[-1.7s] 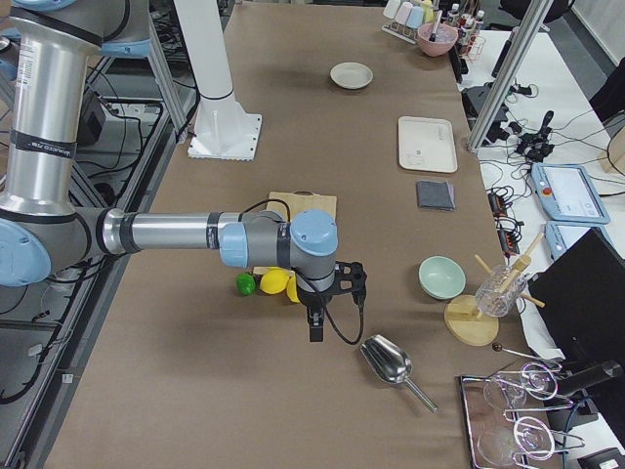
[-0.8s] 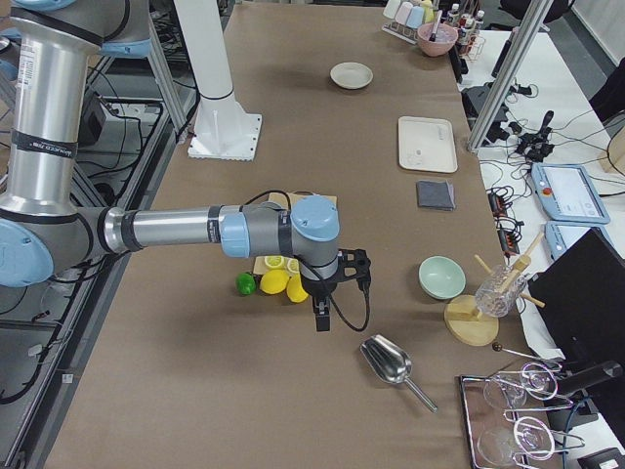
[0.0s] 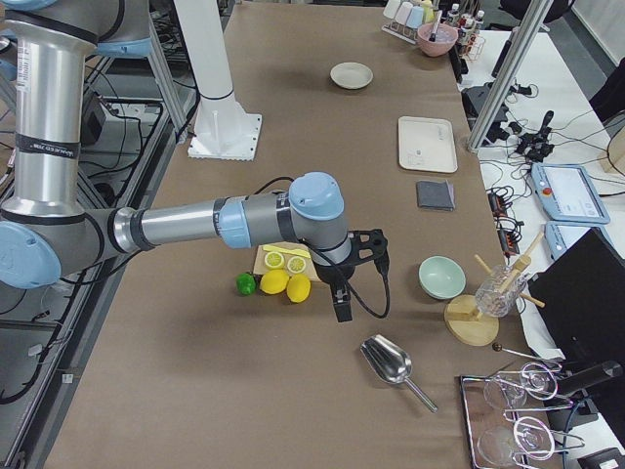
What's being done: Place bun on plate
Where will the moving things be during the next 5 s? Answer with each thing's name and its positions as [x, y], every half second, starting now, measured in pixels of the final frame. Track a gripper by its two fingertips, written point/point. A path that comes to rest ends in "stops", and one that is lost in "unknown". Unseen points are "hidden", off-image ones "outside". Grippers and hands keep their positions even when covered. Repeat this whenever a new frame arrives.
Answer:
round cream plate: [352, 75] [352, 75] [352, 75] [352, 75] [352, 75] [351, 76] [350, 78] [355, 87] [354, 100] [340, 118] [331, 131]
robot's left gripper: outside outside [368, 12]/[363, 18] [363, 37]/[359, 44] [360, 55]/[357, 61] [356, 63]/[354, 67] [356, 64]/[356, 65] [362, 63]/[362, 64] [355, 94]/[355, 94] [336, 114]/[336, 114] [332, 115]/[332, 116]
robot's right gripper: [342, 284]/[347, 319] [343, 282]/[351, 316] [350, 261]/[355, 293] [351, 251]/[355, 283] stops

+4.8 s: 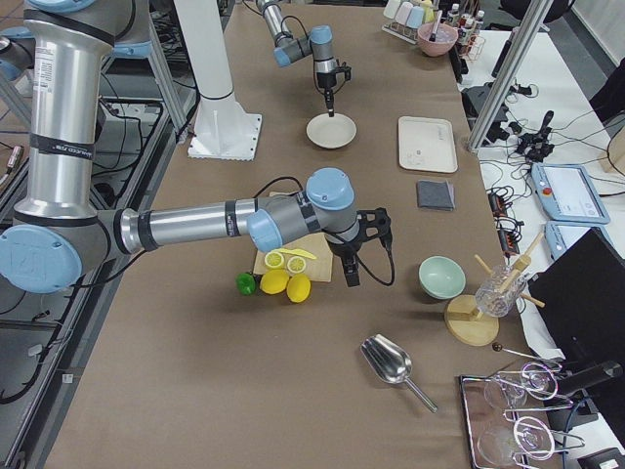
small pale bun: hidden hidden [298, 226] [298, 226] [298, 226] [298, 226] [309, 206] [327, 175] [332, 141] [329, 132] [327, 132]
robot's left gripper: [333, 116]/[333, 116] [337, 104]/[337, 109] [359, 70]/[359, 76] [372, 28]/[370, 35] [373, 15]/[370, 22] stops
robot's right gripper: [350, 251]/[355, 282] [351, 234]/[354, 264] [351, 211]/[350, 236] [336, 199]/[335, 222] [310, 210]/[308, 232] [298, 217]/[296, 236] [300, 220]/[299, 226] [324, 177]/[323, 184] [332, 138]/[332, 144] [327, 128]/[326, 135] [327, 123]/[326, 137]

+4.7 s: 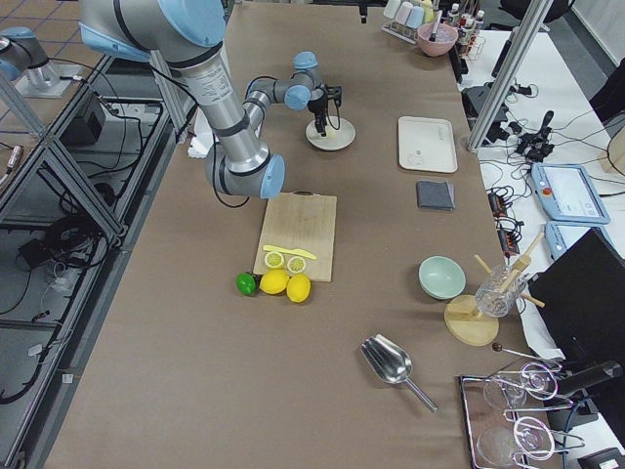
robot's left gripper: [369, 15]/[367, 22] [368, 11]/[366, 19] outside outside stops
robot's right gripper: [325, 128]/[324, 136] [333, 121]/[332, 136] [356, 135]/[356, 151] [364, 171]/[368, 189] [350, 241]/[358, 266] [317, 280]/[318, 313] [298, 299]/[295, 335] [301, 308]/[298, 344] stops

